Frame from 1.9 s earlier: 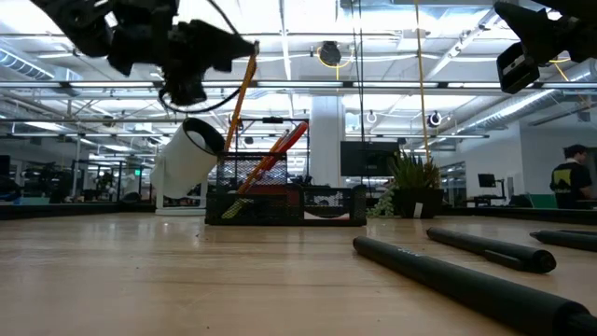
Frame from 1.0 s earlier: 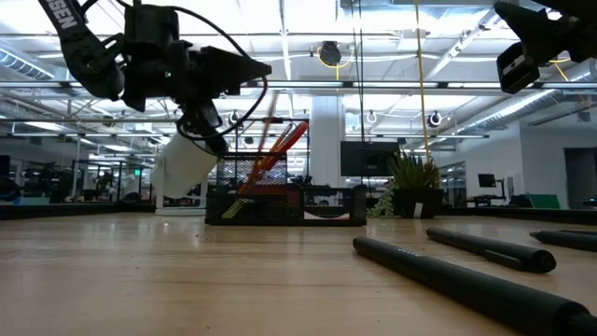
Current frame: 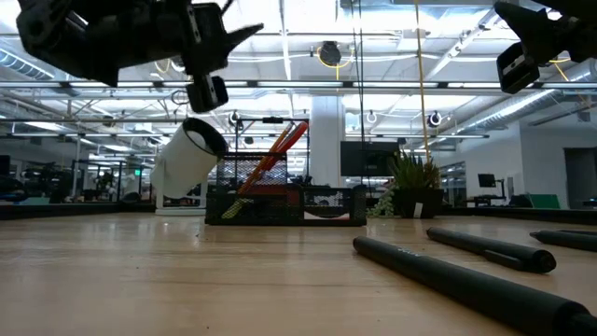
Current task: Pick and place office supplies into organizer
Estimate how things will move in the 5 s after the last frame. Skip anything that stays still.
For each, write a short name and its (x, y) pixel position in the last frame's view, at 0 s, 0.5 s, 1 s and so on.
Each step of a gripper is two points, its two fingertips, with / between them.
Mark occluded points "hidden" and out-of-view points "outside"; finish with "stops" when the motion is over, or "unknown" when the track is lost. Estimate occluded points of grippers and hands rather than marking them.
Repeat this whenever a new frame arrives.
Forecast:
robot's left gripper: (264, 26)/outside (237, 125)/(235, 109) (221, 35)/(209, 15) (220, 28)/(208, 5) (162, 42)/(147, 26) (138, 58)/(122, 45) (142, 63)/(129, 50) (145, 65)/(133, 53) (147, 69)/(137, 57) (150, 73)/(141, 62) (150, 74)/(141, 63)
robot's right gripper: outside/(499, 13) outside/(499, 13) outside/(499, 13) outside/(484, 14) (485, 23)/(476, 37) outside outside outside outside (499, 42)/(499, 43) outside

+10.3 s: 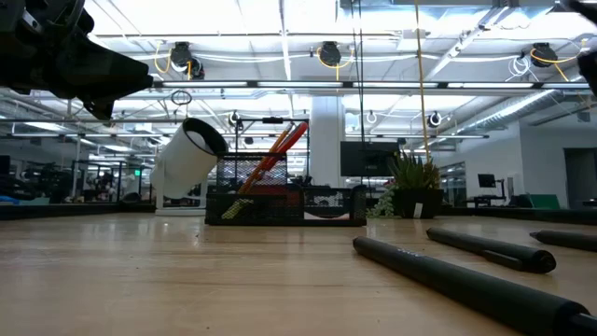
black pen: hidden (489, 106) (311, 10) (294, 31) (287, 2) (300, 2) (291, 0) (296, 12) (294, 24) (292, 33) (290, 38)
robot's left gripper: (154, 78)/(147, 68) (154, 78)/(147, 68) (154, 78)/(147, 68) (154, 78)/(147, 68) (157, 68)/(152, 56) (157, 53)/(149, 39) outside (214, 16)/(212, 33) (248, 28)/(243, 48) (271, 50)/(266, 71) (286, 46)/(282, 67)
robot's right gripper: outside (548, 110)/(550, 113) (348, 32)/(351, 38) (320, 58)/(322, 61) (302, 23)/(302, 32) (314, 10)/(314, 21) outside outside/(301, 9) (287, 21)/(289, 29) (288, 29)/(290, 37) (286, 35)/(287, 43)

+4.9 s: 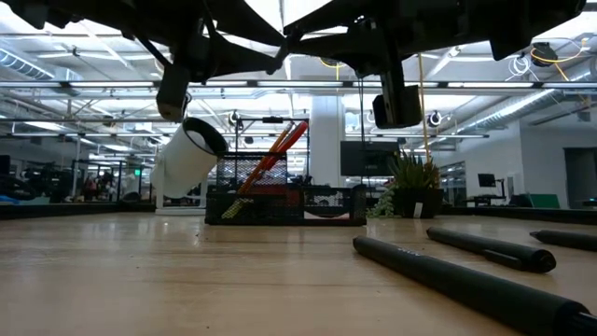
black pen: (291, 39) (285, 33) (279, 27) (268, 26) (253, 28) (243, 30) (242, 30) (242, 30) (242, 29) (243, 32) (244, 46)
robot's left gripper: (284, 44)/(280, 65) (292, 51)/(288, 70) (289, 58)/(288, 62) (278, 46)/(278, 48) (270, 15)/(269, 11) (263, 33)/(262, 27) (262, 34)/(261, 28) (261, 37)/(260, 31) (261, 37)/(260, 31) (263, 38)/(262, 33) (265, 47)/(264, 33)
robot's right gripper: (286, 35)/(287, 42) (285, 34)/(287, 42) (281, 12)/(283, 25) outside outside outside outside outside outside outside outside

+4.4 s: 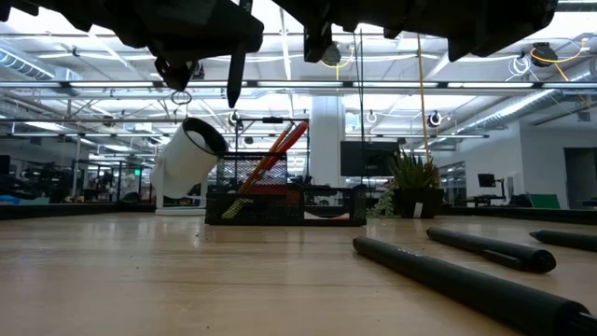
black pen: (243, 29) (244, 43) (245, 58) (249, 62) (236, 98) (229, 147) (242, 165) stops
robot's left gripper: (262, 38)/(262, 32) (265, 36)/(265, 27) (245, 77)/(238, 49) (180, 48)/(162, 10) (174, 47)/(154, 8) (172, 44)/(150, 5) (171, 45)/(147, 5) (168, 45)/(143, 6) (167, 47)/(143, 8) (167, 53)/(142, 17) (167, 53)/(142, 16)
robot's right gripper: outside outside outside (244, 15)/(246, 18) (230, 60)/(232, 61) (218, 113)/(222, 113) (190, 49)/(204, 57) outside outside outside outside

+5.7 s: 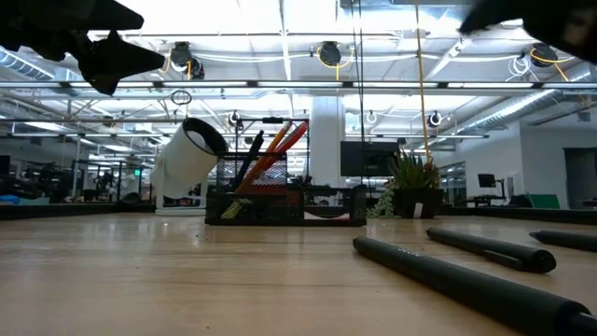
black pen: (586, 242) (586, 242) (586, 242) (586, 242) (586, 242) (582, 242) (579, 242) (572, 242) (534, 213) (439, 133) (368, 74)
robot's left gripper: (166, 58)/(142, 21) (168, 56)/(145, 18) (167, 63)/(146, 27) (167, 63)/(146, 27) (167, 63)/(145, 26) (166, 63)/(142, 26) (166, 63)/(142, 26) (168, 52)/(145, 10) (174, 53)/(157, 6) (170, 58)/(144, 7) (183, 48)/(164, 43)
robot's right gripper: outside/(481, 23) outside outside outside outside outside outside outside outside (504, 164)/(505, 164) (344, 45)/(345, 50)

